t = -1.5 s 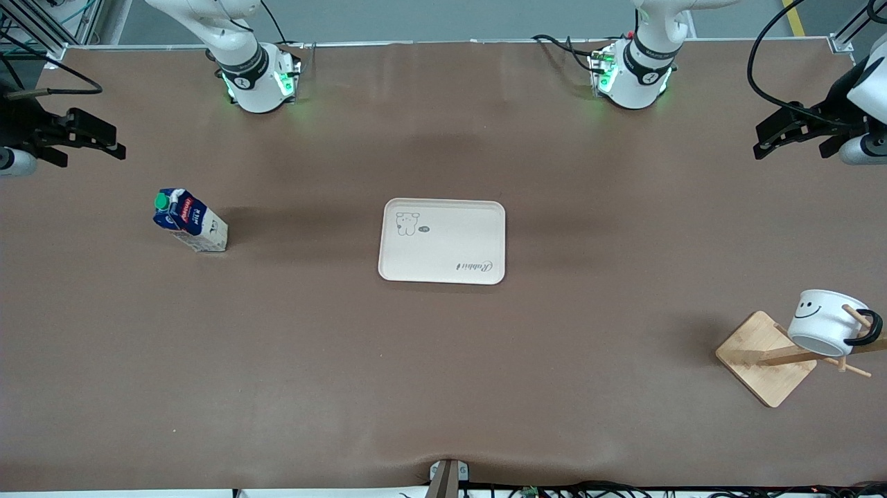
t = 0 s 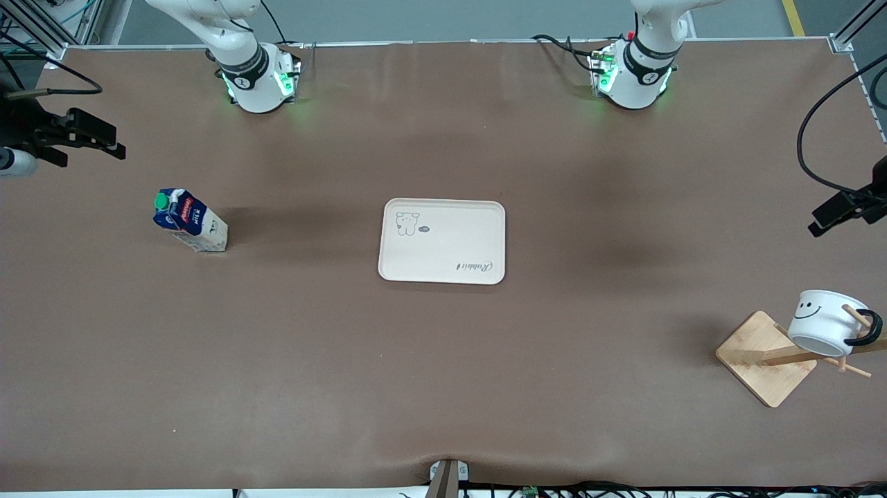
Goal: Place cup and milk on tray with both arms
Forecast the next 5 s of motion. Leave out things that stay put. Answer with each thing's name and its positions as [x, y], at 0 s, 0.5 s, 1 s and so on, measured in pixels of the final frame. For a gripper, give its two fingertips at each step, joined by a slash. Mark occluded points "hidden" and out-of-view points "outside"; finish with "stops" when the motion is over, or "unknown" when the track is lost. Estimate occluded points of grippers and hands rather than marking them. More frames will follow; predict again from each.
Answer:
white smiley mug: [829, 322] [828, 326] [827, 329] [826, 332] [827, 333] [825, 329] [817, 320] [810, 311] [764, 293] [675, 266] [585, 239]
robot's left gripper: [815, 232]/[864, 220] [812, 267]/[852, 254] [801, 309]/[838, 296] [799, 320]/[831, 309] [803, 324]/[832, 315] [804, 326]/[820, 322] [803, 327]/[806, 326] [792, 316]/[795, 315] [759, 288]/[762, 287] [672, 267]/[675, 266] [559, 243]/[561, 241]

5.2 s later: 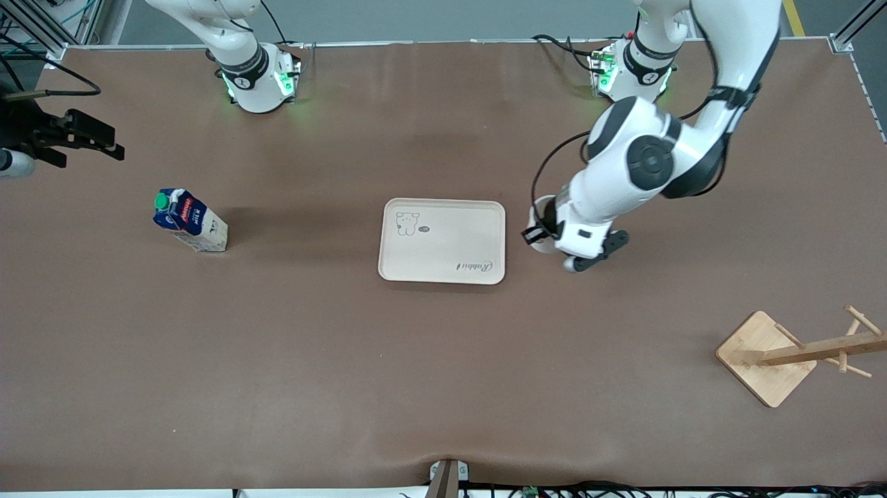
white smiley mug: [550, 228] [510, 227] [491, 227] [487, 228] stops
robot's left gripper: [532, 236]/[535, 235] [484, 235]/[486, 233] [471, 239]/[473, 237] [462, 231]/[464, 229] [463, 237]/[466, 236] [458, 247]/[475, 234] [466, 261]/[495, 239] [540, 274]/[575, 251] [635, 268]/[676, 248] [679, 241]/[728, 223] [748, 186]/[804, 173]
robot's right gripper: [68, 162]/[121, 155] [76, 170]/[129, 163] [92, 183]/[141, 176] [100, 195]/[145, 191] [100, 206]/[141, 205] [104, 220]/[143, 223] [121, 216]/[158, 221] [134, 204]/[171, 210] [141, 204]/[177, 209] [151, 203]/[184, 208] [161, 205]/[180, 207]

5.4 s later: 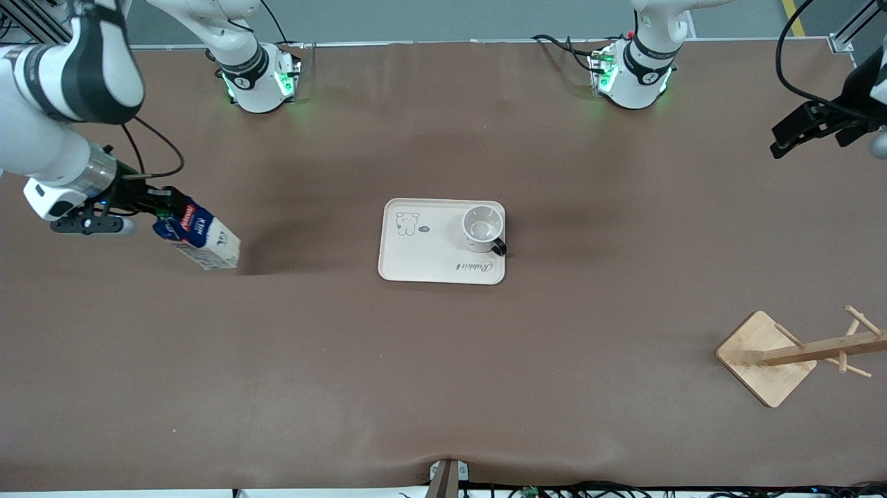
blue and white milk carton: [200, 235] [315, 237] [376, 225] [396, 223] [409, 218] stops
robot's left gripper: [776, 153]/[835, 143] [768, 147]/[828, 138] [762, 146]/[820, 140] [761, 146]/[819, 140] [759, 150]/[817, 144] [759, 151]/[816, 146] [764, 151]/[822, 145] stops
robot's right gripper: [166, 213]/[187, 213] [284, 209]/[306, 209] [358, 199]/[379, 201] [379, 201]/[399, 203] [393, 196]/[413, 197] [392, 207]/[418, 209] [375, 183]/[416, 190] [360, 161]/[405, 170] [320, 158]/[370, 170] [162, 155]/[217, 163] [103, 162]/[156, 158]

